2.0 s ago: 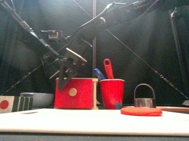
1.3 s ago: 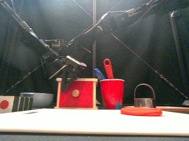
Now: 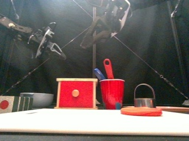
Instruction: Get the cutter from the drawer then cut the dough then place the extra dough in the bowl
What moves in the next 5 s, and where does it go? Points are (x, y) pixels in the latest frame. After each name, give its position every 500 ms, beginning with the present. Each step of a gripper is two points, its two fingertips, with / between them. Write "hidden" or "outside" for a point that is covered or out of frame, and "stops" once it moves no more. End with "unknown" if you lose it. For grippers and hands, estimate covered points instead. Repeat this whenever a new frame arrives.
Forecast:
round metal cutter with handle: (145, 99) (145, 99) (145, 99) (145, 99) (145, 99) (147, 96) (137, 84) (134, 84) (134, 89) (134, 92) (137, 94)
robot's left gripper: (62, 55)/(63, 53) (57, 50)/(57, 47) (53, 50)/(53, 47) (52, 52)/(51, 49) (51, 53)/(51, 50) (51, 53)/(51, 50) (50, 55)/(50, 52) stops
robot's right gripper: (85, 43)/(84, 44) (129, 50)/(127, 53) (168, 64)/(160, 77) (156, 76)/(151, 86) (149, 83)/(147, 89) (145, 77)/(143, 82) (136, 53)/(132, 61) (136, 58)/(131, 67) (137, 63)/(132, 71) (137, 65)/(132, 73) (143, 72)/(137, 79)

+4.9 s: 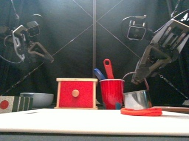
robot's left gripper: (49, 55)/(49, 53) (49, 55)/(49, 53) (49, 56)/(48, 53) (49, 56)/(48, 53) (53, 46)/(52, 42) (57, 50)/(56, 46) (61, 54)/(60, 50) (62, 55)/(60, 51) (68, 60)/(67, 56) (69, 61)/(68, 58) (69, 61)/(68, 58)
robot's right gripper: (141, 70)/(136, 78) (149, 74)/(141, 84) (151, 61)/(140, 76) (157, 16)/(143, 37) (154, 17)/(145, 36) (155, 30)/(146, 45) (152, 44)/(146, 55) (158, 48)/(151, 60) (154, 35)/(146, 50) (147, 19)/(138, 33) (155, 28)/(144, 44)

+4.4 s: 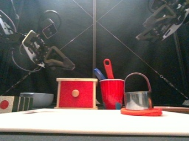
robot's left gripper: (69, 61)/(68, 58) (69, 61)/(68, 58) (69, 61)/(68, 58) (71, 64)/(70, 61) (80, 60)/(77, 57) (93, 67)/(89, 61) (105, 68)/(102, 63) (112, 70)/(112, 64) (115, 72)/(114, 66) (116, 76)/(116, 71) (117, 75)/(116, 71)
robot's right gripper: (148, 21)/(139, 35) (154, 25)/(143, 41) (153, 43)/(142, 57) (156, 53)/(146, 67) (160, 56)/(150, 69) (157, 58)/(149, 71) (156, 60)/(148, 73) (156, 63)/(149, 76) (154, 66)/(148, 78) (153, 69)/(147, 80) (152, 68)/(146, 80)

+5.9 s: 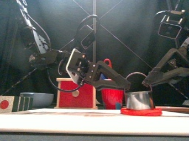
round metal cutter with handle: (139, 94) (139, 95) (139, 96) (140, 97) (140, 98) (140, 99) stops
robot's left gripper: (116, 78)/(116, 74) (116, 77)/(116, 74) (116, 81)/(116, 78) (116, 83)/(116, 81) (116, 88)/(116, 86) (115, 95)/(115, 94) (113, 98)/(113, 98) (112, 100)/(113, 100) (113, 95)/(114, 93) (111, 90)/(111, 88) (111, 86)/(111, 84)
robot's right gripper: (149, 75)/(146, 81) (149, 79)/(147, 85) (150, 82)/(148, 87) (152, 86)/(150, 90) (153, 89)/(151, 93) (153, 91)/(151, 95) (152, 91)/(150, 95) (152, 94)/(150, 97) (151, 91)/(148, 96) (148, 86)/(144, 93) (138, 76)/(136, 84)

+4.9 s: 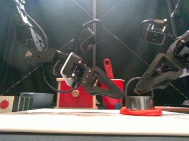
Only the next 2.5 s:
robot's left gripper: (111, 86)/(111, 84) (110, 87)/(110, 86) (113, 93)/(113, 93) (113, 93)/(113, 93) (113, 95)/(113, 94) (113, 96)/(113, 95)
robot's right gripper: (141, 79)/(138, 87) (137, 74)/(134, 83) (138, 77)/(136, 85) (139, 79)/(136, 87) (138, 82)/(137, 85) (136, 80)/(135, 83)

